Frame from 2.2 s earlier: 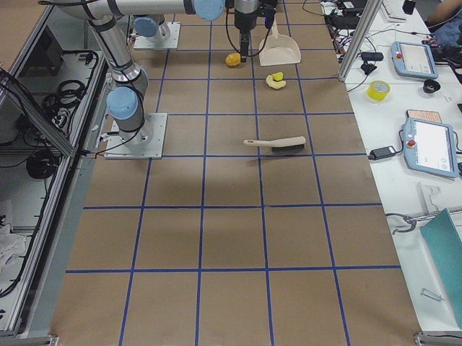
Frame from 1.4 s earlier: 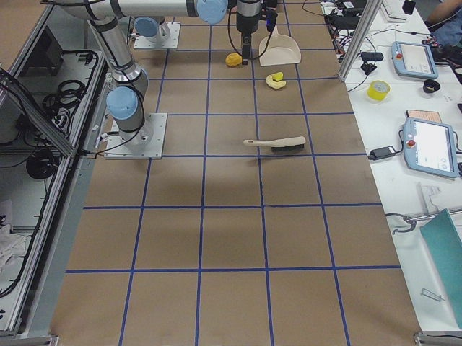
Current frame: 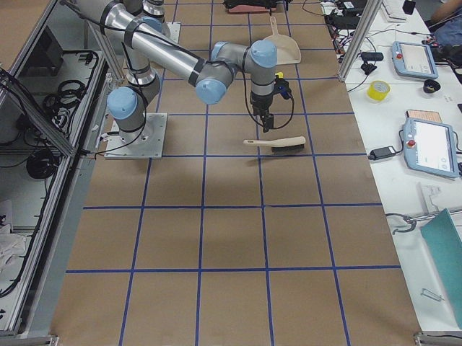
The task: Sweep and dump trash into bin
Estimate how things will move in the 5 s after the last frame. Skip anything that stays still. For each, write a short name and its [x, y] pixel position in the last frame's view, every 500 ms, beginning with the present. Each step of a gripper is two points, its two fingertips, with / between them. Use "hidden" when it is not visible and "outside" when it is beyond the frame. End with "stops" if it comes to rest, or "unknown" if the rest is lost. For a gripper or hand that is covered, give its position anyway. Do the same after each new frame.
beige hand brush with black bristles: [278, 144] [278, 144] [278, 144] [278, 144] [278, 144] [278, 137] [278, 126] [279, 114] [277, 101] [274, 87] [270, 83]
robot's left gripper: [287, 12]/[272, 16] [284, 24]/[269, 26] [282, 30]/[267, 31] [280, 35]/[266, 36] [279, 38]/[266, 39] [274, 42]/[270, 42] stops
robot's right gripper: [256, 115]/[265, 130] [262, 130]/[271, 146] [262, 135]/[266, 152] [257, 138]/[260, 154] [257, 140]/[260, 153] [256, 144]/[257, 149] [257, 139]/[258, 144] [259, 119]/[260, 123] [256, 94]/[257, 98] [255, 84]/[255, 87] [252, 81]/[252, 85]

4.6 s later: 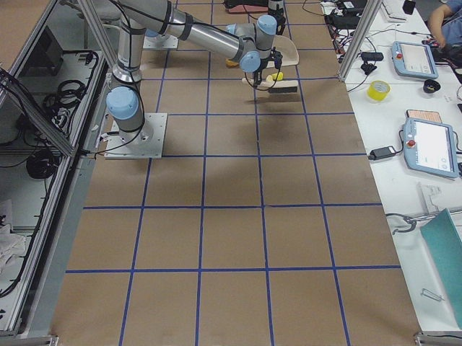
beige hand brush with black bristles: [274, 85] [270, 82] [270, 73] [271, 63] [273, 53] [267, 58] [260, 66] [245, 66] [234, 63] [232, 61] [236, 56]
beige dustpan: [278, 48] [278, 49] [278, 49] [277, 49] [277, 49] [273, 45] [269, 39] [257, 39] [249, 40] stops
orange-yellow lump: [233, 60] [233, 60] [233, 60] [233, 60] [233, 60] [233, 60] [233, 60] [233, 60] [234, 59] [235, 57] [236, 50]
small yellow sponge piece: [277, 76] [277, 75] [275, 66] [273, 55] [270, 45] hidden hidden [243, 37] [241, 37] stops
pale yellow curved scrap: [274, 83] [273, 80] [273, 70] [272, 60] [272, 49] hidden hidden [244, 44] [243, 44] stops
robot's left gripper: [273, 42]/[272, 42] [273, 42]/[272, 42] [274, 41]/[272, 41] [274, 41]/[272, 41] [274, 40]/[272, 40] [273, 36]/[272, 36] [267, 29]/[265, 29] [253, 31]/[251, 31] [246, 33]/[245, 33] [244, 33]/[243, 33] [242, 34]/[240, 34]
robot's right gripper: [254, 83]/[255, 87] [251, 80]/[251, 84] [253, 66]/[253, 70] [252, 51]/[251, 54] [254, 48]/[253, 51] [258, 53]/[258, 56] [242, 62]/[241, 65] [224, 60]/[222, 63] [216, 58]/[215, 61] [217, 57]/[215, 59] [222, 46]/[220, 49]

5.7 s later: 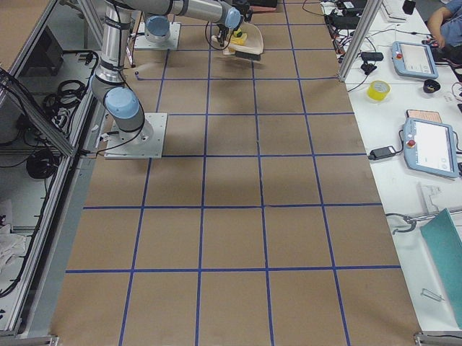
beige hand brush with black bristles: [240, 50] [248, 57] [255, 63] [263, 75] [273, 104] [277, 119] [280, 131] [282, 140] [282, 142] stops
beige dustpan: [243, 37] [249, 26] [255, 16] [259, 8] hidden hidden hidden hidden hidden hidden hidden
robot's left gripper: [243, 29]/[242, 29] [246, 26]/[244, 26] [247, 18]/[245, 18] outside outside outside outside outside outside outside outside
robot's right gripper: [224, 45]/[223, 47] [226, 46]/[225, 49] [233, 52]/[233, 55] [242, 70]/[242, 73] [251, 100]/[251, 104] [258, 124]/[259, 129] [260, 132]/[260, 136] [261, 138]/[261, 143] [260, 141]/[261, 146] stops

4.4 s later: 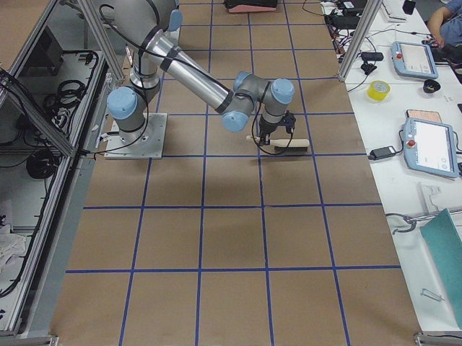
beige dustpan: hidden hidden [280, 22] [278, 29] [276, 37] [276, 39] stops
robot's left gripper: outside outside [280, 9]/[279, 9] [279, 25]/[277, 25] [278, 29]/[276, 29] [280, 31]/[275, 31] [284, 25]/[271, 26] [280, 11]/[267, 14] outside outside outside
robot's right gripper: [260, 141]/[260, 146] [260, 142]/[260, 146] [260, 142]/[260, 147] [260, 138]/[260, 150] [261, 136]/[261, 150] [261, 133]/[261, 148] [262, 115]/[261, 132] [264, 79]/[262, 94] [257, 53]/[256, 67] [252, 47]/[251, 62] [251, 46]/[249, 60]

